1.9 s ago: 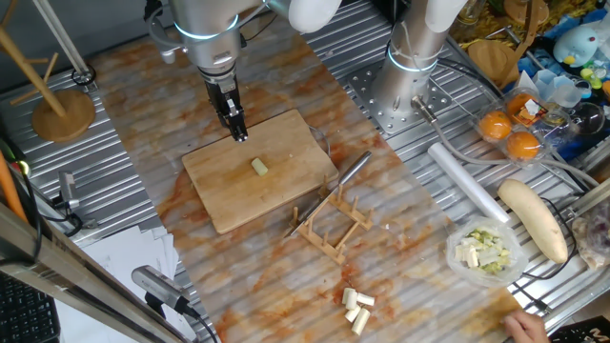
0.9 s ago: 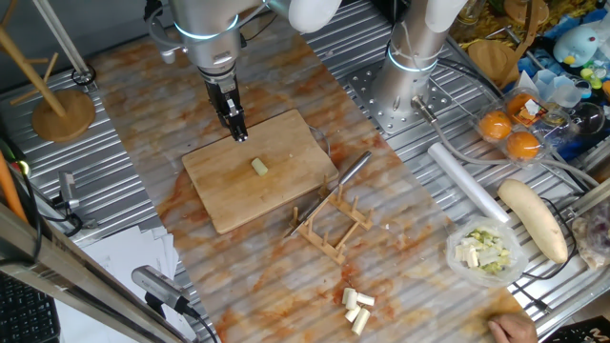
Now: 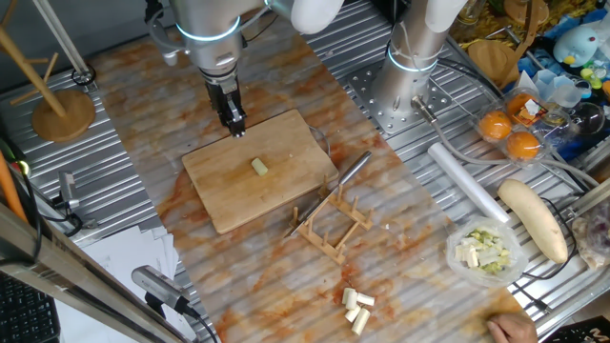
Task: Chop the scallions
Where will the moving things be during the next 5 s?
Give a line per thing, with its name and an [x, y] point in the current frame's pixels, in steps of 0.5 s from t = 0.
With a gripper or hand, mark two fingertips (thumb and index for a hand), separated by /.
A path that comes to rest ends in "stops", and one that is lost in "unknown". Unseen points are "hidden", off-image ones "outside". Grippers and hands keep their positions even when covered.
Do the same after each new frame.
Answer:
gripper: [237, 137]/[225, 118] [237, 139]/[234, 135] [248, 161]/[248, 161] [249, 161]/[249, 161] [249, 160]/[249, 160] [250, 160]/[250, 160] [253, 163]/[253, 163] [286, 185]/[282, 181] [306, 199]/[293, 188] stops

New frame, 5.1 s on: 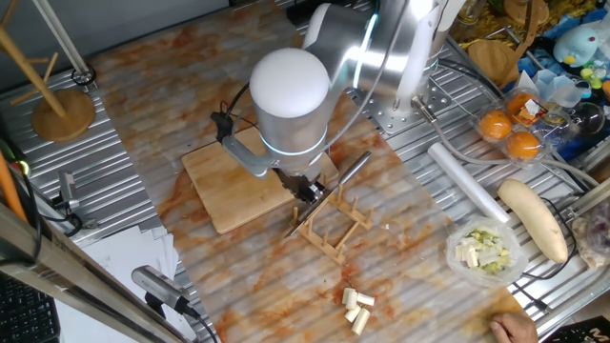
gripper: [303, 196]/[296, 191] [305, 196]/[295, 189] [329, 205]/[315, 195] [332, 206]/[318, 197] [330, 206]/[316, 196] [327, 206]/[314, 197] [327, 206]/[313, 197] [323, 205]/[316, 200] [323, 205]/[317, 201] [326, 211]/[313, 201] [323, 213]/[310, 204]

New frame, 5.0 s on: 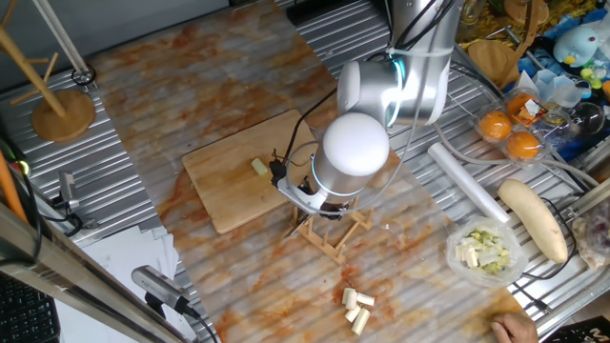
steel kitchen knife: [328, 195] [328, 195] [328, 195] [328, 195] [328, 192] [334, 187] [322, 176] [312, 177] [299, 179] [289, 180] [291, 181]
gripper: [324, 212]/[311, 203] [323, 213]/[309, 204] [324, 211]/[310, 202] [324, 211]/[310, 202] [320, 209]/[313, 204] [317, 203]/[316, 202] [318, 197]/[317, 197] [300, 183]/[299, 183] [285, 189]/[285, 189] stops

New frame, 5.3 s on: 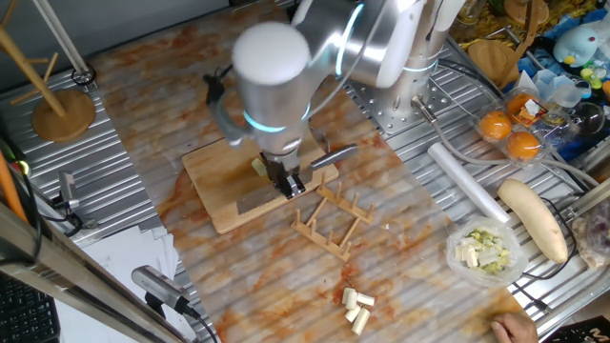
steel kitchen knife: [292, 181] [281, 165] [272, 154] [269, 157] [269, 158] [269, 159] [269, 160] [269, 160] [269, 159] [266, 155] [264, 155]
wooden peg rack: [333, 219] [333, 219] [333, 219] [333, 219] [333, 219] [333, 219] [333, 219] [333, 219] [333, 219] [333, 219] [321, 228]
human hand: [493, 324]/[496, 317] [493, 324]/[496, 317] [493, 324]/[496, 317] [493, 324]/[496, 317] [493, 324]/[496, 317] [493, 324]/[496, 317] [493, 324]/[496, 317] [494, 324]/[496, 317] [494, 323]/[496, 316] [449, 287]/[445, 264] [370, 258]/[365, 234]
gripper: [285, 190]/[284, 190] [273, 167]/[272, 166] [263, 165]/[263, 165] [262, 167]/[261, 167] [262, 168]/[261, 167] [261, 169]/[261, 169] [261, 170]/[260, 170] [261, 169]/[261, 169] [261, 168]/[261, 168] stops

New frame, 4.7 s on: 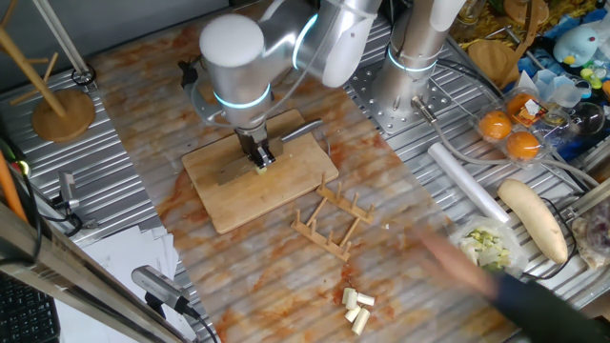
wooden peg rack: [333, 219] [313, 233] [250, 327] [242, 333] stops
human hand: [419, 263]/[410, 230] [337, 255]/[335, 237] [282, 336]/[275, 325] [417, 341]/[412, 333] [418, 339]/[418, 327] stops

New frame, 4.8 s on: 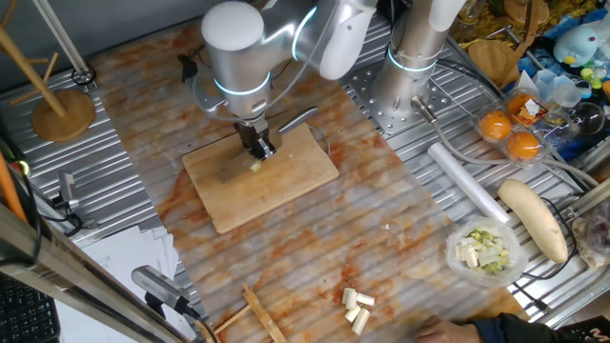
steel kitchen knife: [265, 146] [259, 157] [256, 163] [262, 154] [262, 152] [260, 153] [255, 151] [252, 148] [250, 147] [247, 150] [245, 152]
gripper: [258, 159]/[258, 159] [250, 172]/[250, 172] [248, 175]/[248, 175] [255, 169]/[255, 169] [258, 165]/[258, 164] [256, 165]/[255, 164] [254, 164]/[254, 164] [254, 160]/[253, 160] [248, 161]/[248, 161] [245, 162]/[245, 162] [245, 165]/[245, 165]

